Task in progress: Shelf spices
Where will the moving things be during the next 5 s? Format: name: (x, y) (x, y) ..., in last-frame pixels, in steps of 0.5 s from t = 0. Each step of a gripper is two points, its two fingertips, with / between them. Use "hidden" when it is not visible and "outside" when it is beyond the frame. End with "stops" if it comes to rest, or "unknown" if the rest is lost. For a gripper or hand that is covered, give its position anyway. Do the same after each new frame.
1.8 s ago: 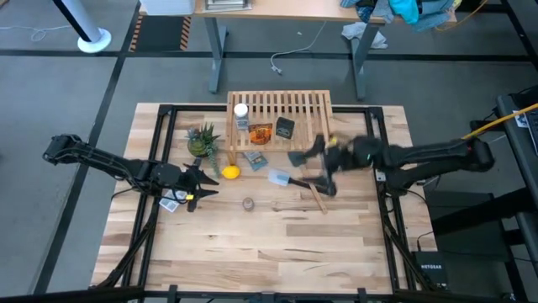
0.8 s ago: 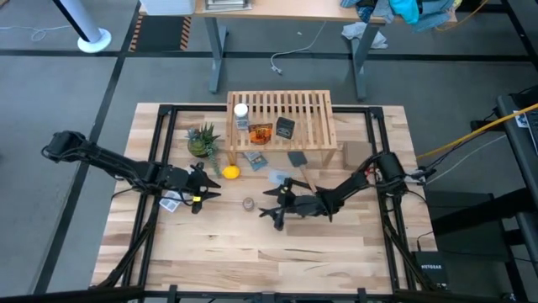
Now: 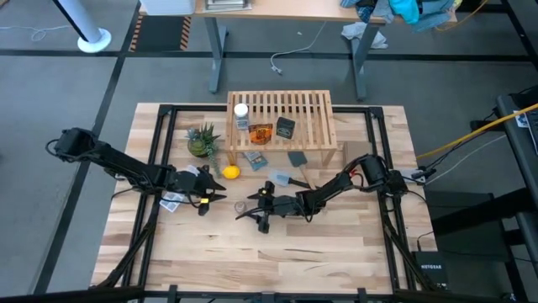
small clear spice jar: (240, 208) (240, 208) (241, 208) (244, 208) (247, 207) (249, 209) (250, 210) (277, 196) (318, 162) (338, 153) (337, 149)
robot's left gripper: (226, 190)/(227, 196) (230, 192)/(230, 198) (234, 197)/(234, 203) (239, 201)/(239, 207) (241, 202)/(241, 209) (240, 202)/(240, 209) (235, 196)/(236, 202) (236, 196)/(236, 202) (236, 198)/(236, 205) stops
robot's right gripper: (245, 214)/(248, 198) (239, 214)/(243, 198) (239, 213)/(242, 197) (240, 213)/(243, 197) (239, 216)/(242, 201) (240, 214)/(242, 204) (244, 215)/(246, 204) (271, 196)/(273, 186) (313, 160)/(319, 151) (334, 147)/(343, 139) (325, 159)/(331, 150)

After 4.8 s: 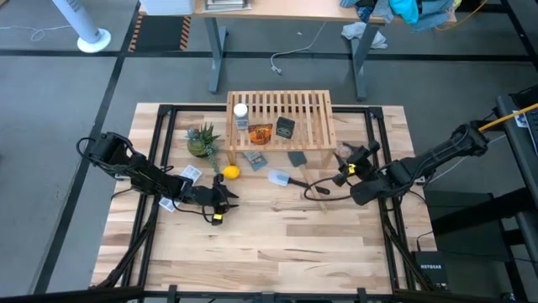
small clear spice jar: (343, 152) (329, 143) (316, 138) (309, 136) stops
robot's left gripper: (240, 198)/(239, 205) (240, 199)/(240, 206) (241, 199)/(240, 206) (240, 201)/(240, 208) (240, 201)/(240, 208) (240, 201)/(240, 208) (241, 198)/(241, 206) (217, 184)/(216, 192) (209, 186)/(207, 194) (207, 200)/(203, 207) (202, 211)/(197, 218)
robot's right gripper: (335, 151)/(343, 143) (312, 151)/(316, 141) (304, 141)/(307, 132) (297, 142)/(300, 133) (297, 139)/(303, 125) (298, 135)/(303, 120) (316, 150)/(317, 135) (339, 171)/(334, 155) (342, 179)/(337, 163) (342, 184)/(336, 169) (346, 190)/(337, 176)

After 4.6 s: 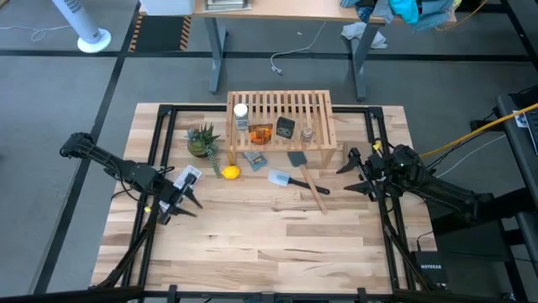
robot's left gripper: (203, 207)/(199, 215) (202, 211)/(197, 218) (203, 199)/(198, 207) (206, 175)/(205, 183) (206, 173)/(205, 181) (203, 194)/(199, 201) (203, 195)/(199, 203) (205, 186)/(202, 193) (208, 164)/(208, 172) stops
robot's right gripper: (344, 187)/(337, 172) (346, 190)/(337, 177) (356, 196)/(344, 182) (338, 180)/(334, 165) (336, 174)/(334, 159) (338, 181)/(334, 167) (339, 185)/(334, 169) (342, 188)/(335, 172) (343, 190)/(336, 175) (345, 193)/(337, 178) (351, 202)/(340, 189)

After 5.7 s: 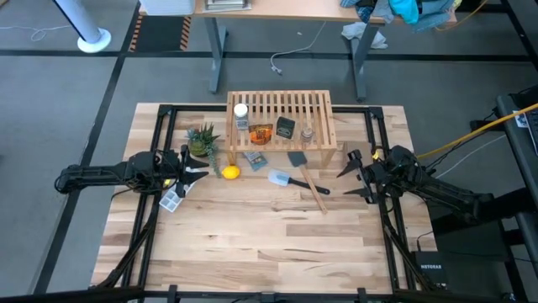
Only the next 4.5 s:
robot's right gripper: (343, 194)/(337, 178) (334, 170)/(335, 153) (333, 168)/(336, 152) (332, 172)/(334, 156) stops

